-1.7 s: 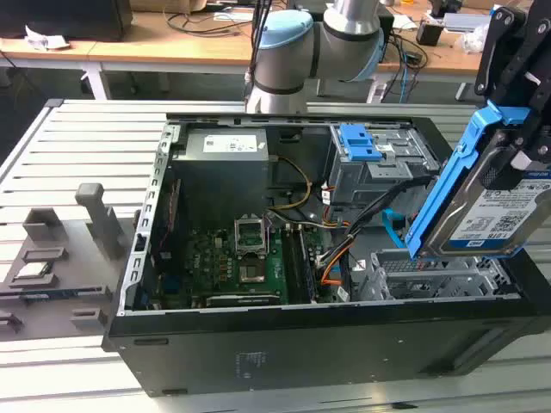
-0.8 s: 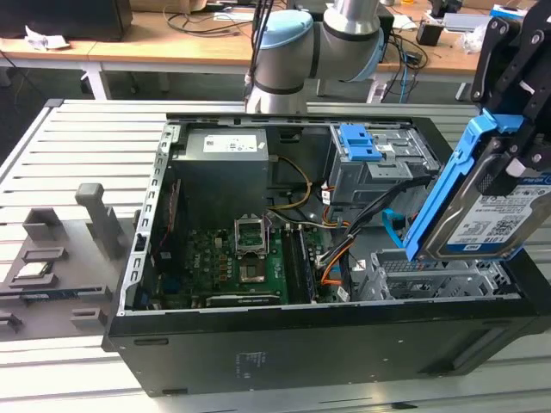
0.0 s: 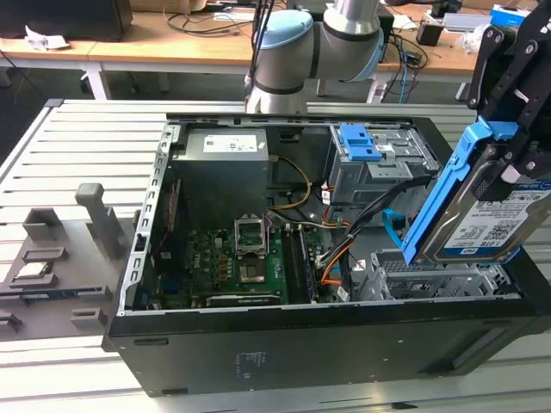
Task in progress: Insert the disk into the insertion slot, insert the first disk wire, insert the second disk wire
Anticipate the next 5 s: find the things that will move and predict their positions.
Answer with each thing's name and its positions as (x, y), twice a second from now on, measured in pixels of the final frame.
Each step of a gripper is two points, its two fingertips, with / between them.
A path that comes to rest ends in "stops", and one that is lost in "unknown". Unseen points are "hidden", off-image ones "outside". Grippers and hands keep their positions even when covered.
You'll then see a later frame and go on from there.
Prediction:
hard disk in blue caddy: (486, 198) (485, 200) (482, 202) (479, 203) (476, 204) (473, 205) (471, 206) (470, 206) (468, 209) (464, 211) (461, 209)
black two-finger gripper: (489, 197)/(480, 180) (487, 200)/(478, 183) (485, 202)/(476, 185) (480, 203)/(472, 186) (476, 204)/(468, 187) (472, 205)/(464, 188) (468, 206)/(460, 188) (468, 206)/(460, 188) (464, 209)/(457, 192) (461, 212)/(453, 195) (456, 210)/(449, 193)

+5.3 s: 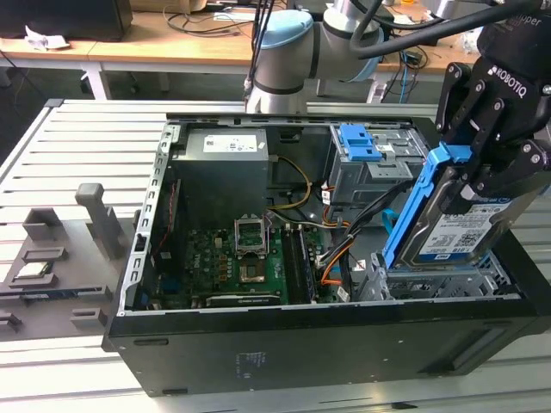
hard disk in blue caddy: (458, 209) (455, 208) (452, 210) (450, 214) (447, 219) (445, 222) (443, 225) (441, 228) (425, 263) (418, 277) (418, 277)
black two-finger gripper: (454, 210)/(446, 193) (450, 210)/(443, 193) (447, 212)/(440, 195) (445, 216)/(438, 199) (442, 220)/(435, 203) (440, 223)/(433, 206) (438, 227)/(431, 210) (436, 231)/(429, 213) (436, 231)/(425, 205) (433, 228)/(424, 207) (427, 221)/(424, 215)

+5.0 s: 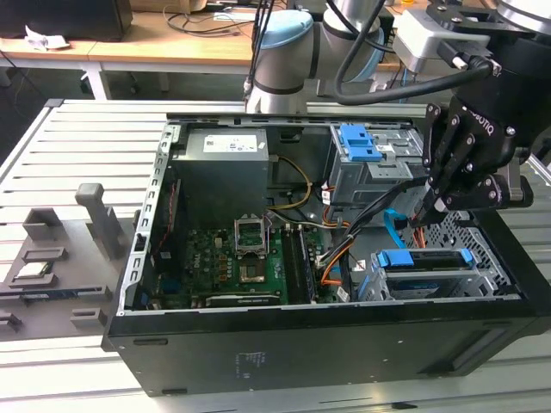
black two-finger gripper: (427, 221)/(424, 215) (427, 221)/(424, 215) (427, 221)/(424, 215) (428, 220)/(425, 214) (432, 213)/(430, 207) (431, 199)/(429, 194) (430, 202)/(428, 198) (431, 205)/(429, 200) (431, 209)/(428, 200) (431, 217)/(425, 198) (431, 218)/(425, 202)

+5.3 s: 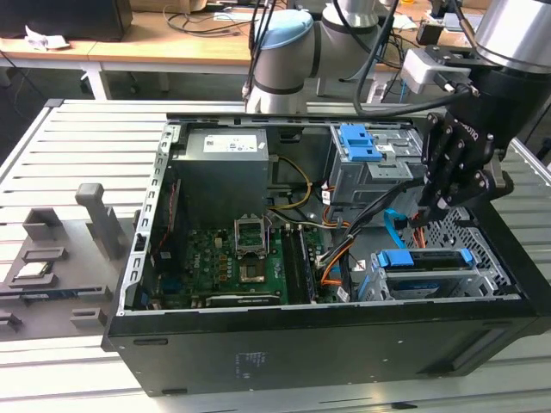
red and orange power cable: (420, 227) (420, 227) (420, 228) (420, 229) (424, 232) (427, 236) (430, 239) stops
black two-finger gripper: (431, 219)/(425, 204) (430, 221)/(426, 209) (429, 222)/(426, 214) (429, 226)/(427, 221) (436, 237)/(434, 232) (443, 246)/(441, 240) (447, 251)/(445, 246) stops

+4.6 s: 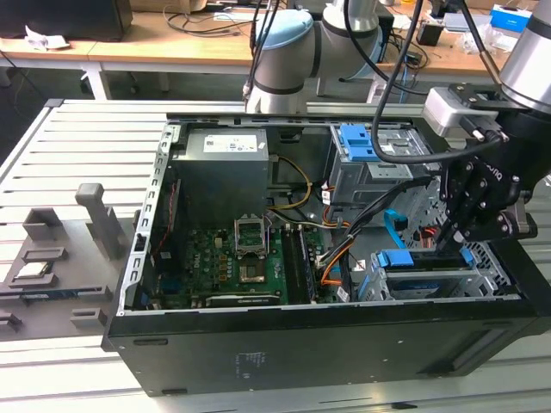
black two-finger gripper: (448, 251)/(446, 246) (447, 252)/(445, 247) (446, 254)/(444, 248) (446, 255)/(444, 250) (446, 256)/(444, 250) (447, 259)/(443, 247) (451, 253)/(445, 239) (458, 237)/(451, 225) (463, 225)/(456, 213) stops

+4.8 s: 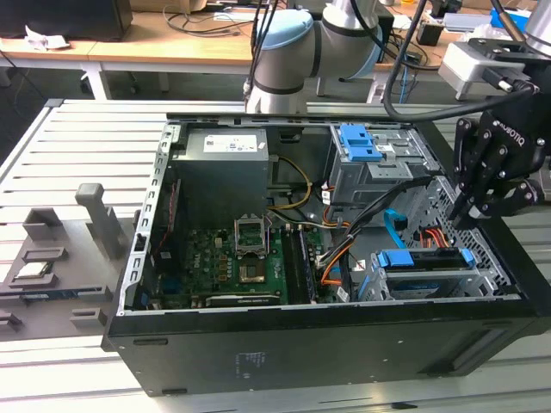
blue SATA data cable: (393, 226) (393, 226) (393, 226) (393, 226) (393, 226) (393, 226) (393, 226) (394, 228) (397, 230) (401, 232) (407, 233)
black two-finger gripper: (464, 227)/(457, 215) (459, 228)/(451, 213) (437, 226)/(430, 210) (410, 223)/(405, 208) (402, 227)/(398, 211) (399, 227)/(395, 215) (397, 226)/(395, 220) (398, 229)/(397, 223) (404, 235)/(402, 229) (412, 241)/(410, 235) (422, 249)/(421, 243)

